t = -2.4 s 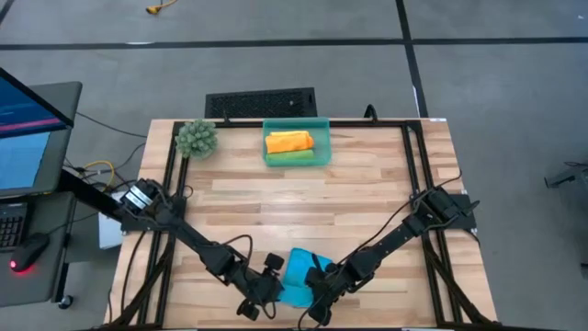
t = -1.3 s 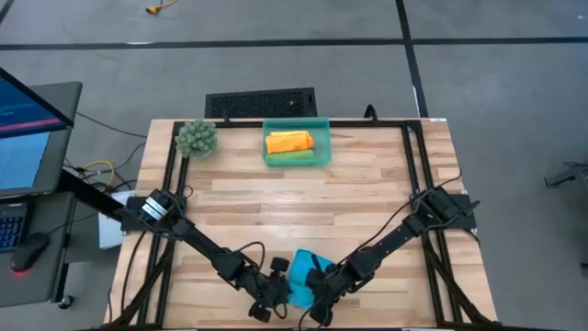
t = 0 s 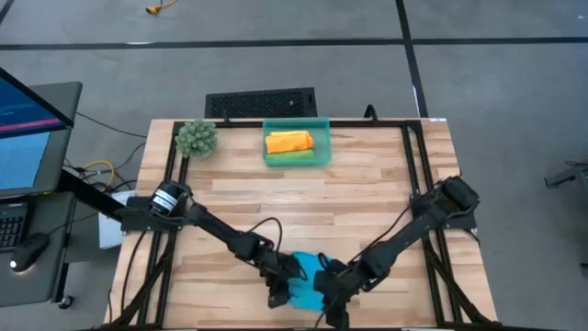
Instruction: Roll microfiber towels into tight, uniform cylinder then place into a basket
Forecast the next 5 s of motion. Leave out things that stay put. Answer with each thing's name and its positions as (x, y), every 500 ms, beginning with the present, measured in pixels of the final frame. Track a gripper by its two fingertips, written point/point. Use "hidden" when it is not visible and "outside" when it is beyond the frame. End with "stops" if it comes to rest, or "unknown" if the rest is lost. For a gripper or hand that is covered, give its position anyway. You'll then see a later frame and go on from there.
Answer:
robot's left gripper: (288, 298)/(288, 298) (288, 292)/(288, 292) (285, 290)/(285, 290) (286, 289)/(286, 289) (286, 289)/(286, 289) (287, 289)/(287, 289) (288, 289)/(288, 289) (293, 282)/(294, 282) (285, 273)/(286, 273) (284, 275)/(285, 277) (279, 270)/(281, 277)
robot's right gripper: (323, 312)/(324, 304) (329, 312)/(329, 304) (332, 294)/(331, 289) (325, 292)/(323, 281) (320, 307)/(315, 289) (320, 303)/(316, 289) (316, 295)/(316, 283) (315, 295)/(315, 293) (316, 299)/(316, 299) stops

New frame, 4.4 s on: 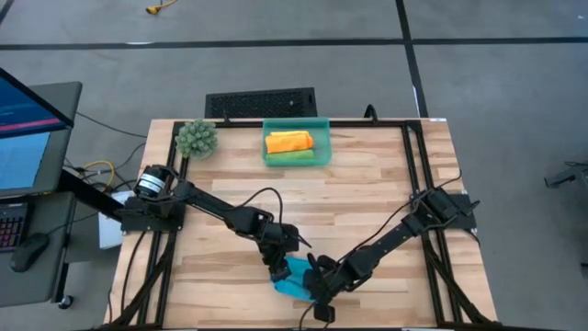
robot's left gripper: (284, 277)/(284, 277) (278, 274)/(280, 281) (281, 277)/(278, 286) (286, 296)/(281, 304) (287, 279)/(284, 287) (278, 285)/(275, 293) stops
robot's right gripper: (314, 297)/(314, 297) (315, 299)/(315, 298) (313, 301)/(313, 301) (310, 298)/(310, 297) (311, 299)/(311, 298) (307, 297)/(307, 296) (305, 296)/(306, 294) (307, 304)/(311, 293) (321, 288)/(321, 272) (317, 310)/(311, 293) (312, 308)/(307, 294)

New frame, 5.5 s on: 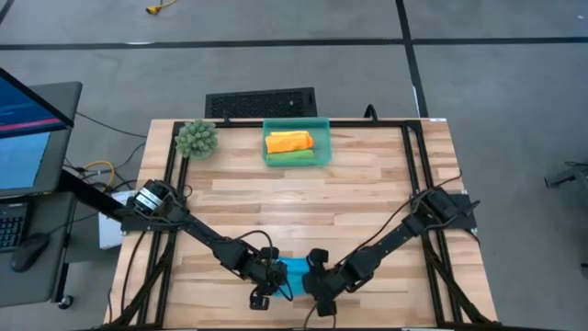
blue microfiber towel: (290, 277) (290, 276) (290, 275) (290, 274) (290, 273) (289, 273) (287, 274) (286, 275) (285, 275) (283, 278) (281, 284)
robot's left gripper: (274, 284)/(273, 291) (273, 284)/(272, 291) (274, 283)/(272, 292) (274, 282)/(271, 296) (276, 280)/(273, 293) (275, 276)/(272, 289) (272, 277)/(267, 290) (275, 280)/(270, 293) (277, 271)/(273, 284) (274, 281)/(273, 282) (269, 290)/(269, 292)
robot's right gripper: (307, 290)/(305, 278) (307, 291)/(306, 281) (307, 293)/(306, 285) (307, 296)/(305, 280) (305, 284)/(305, 274) (307, 282)/(307, 280) (302, 290)/(302, 288) (298, 289)/(298, 287) (298, 290)/(299, 288) (298, 291)/(299, 289) (300, 297)/(300, 293)

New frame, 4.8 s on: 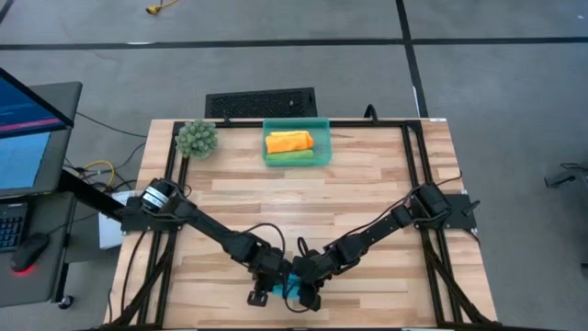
robot's left gripper: (269, 289)/(268, 291) (266, 292)/(266, 293) (264, 292)/(264, 293) (267, 289)/(267, 290) (271, 281)/(271, 282) (270, 280)/(270, 281) (272, 278)/(272, 279) (273, 272)/(275, 279) (276, 259)/(276, 269) (284, 278)/(280, 290) (280, 275)/(278, 287)
robot's right gripper: (300, 295)/(300, 293) (301, 304)/(302, 294) (316, 299)/(316, 285) (325, 293)/(323, 277) (313, 295)/(308, 279) (304, 292)/(301, 276) stops

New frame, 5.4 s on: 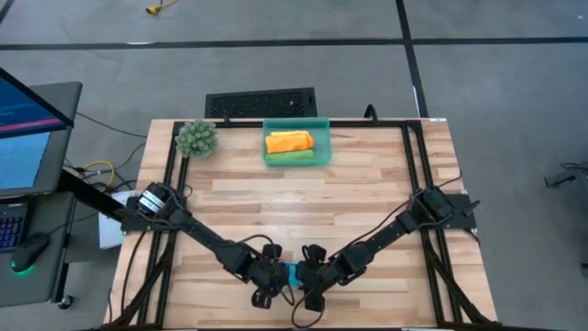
blue microfiber towel: (284, 275) (279, 280) (276, 284) (274, 288) (271, 291) (269, 288) (267, 288) (269, 285) (275, 282) (279, 281) (280, 280)
robot's left gripper: (278, 276)/(276, 288) (275, 279)/(273, 291) (271, 288)/(269, 299) (269, 286)/(268, 293) (267, 294)/(267, 296) (264, 290)/(264, 291) (262, 289)/(262, 291) (265, 288)/(265, 290) (273, 283)/(274, 284) (278, 284)/(279, 285) (279, 282)/(280, 283)
robot's right gripper: (301, 289)/(302, 276) (302, 283)/(303, 278) (295, 293)/(296, 293) (293, 299)/(293, 298) (294, 300)/(294, 298) (303, 304)/(303, 300) (322, 302)/(322, 299) (317, 286)/(317, 283) (309, 291)/(306, 278) (307, 287)/(302, 271) (301, 288)/(297, 272)

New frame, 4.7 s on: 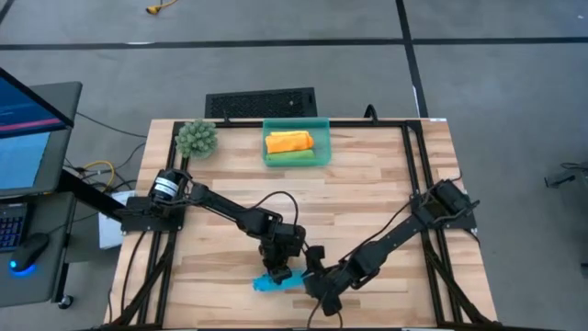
blue microfiber towel: (280, 280) (280, 280) (281, 281) (282, 282) (281, 283) (279, 283) (283, 287) (284, 289) (285, 291) (291, 293) (300, 281)
robot's left gripper: (279, 283)/(279, 284) (279, 282)/(280, 283) (282, 282)/(282, 283) (282, 283)/(282, 284) (281, 283)/(282, 284) (278, 283)/(278, 284) (283, 285)/(284, 286) (286, 287)/(287, 288) (287, 286)/(287, 288) (289, 280)/(290, 285) (287, 258)/(287, 265)
robot's right gripper: (306, 290)/(301, 274) (299, 287)/(296, 271) (300, 285)/(297, 269) (300, 285)/(298, 275) (299, 286)/(298, 272) (300, 285)/(299, 268) (300, 292)/(297, 274) (300, 287)/(299, 274) (299, 283)/(299, 280) (305, 286)/(304, 284) (314, 276)/(314, 274)

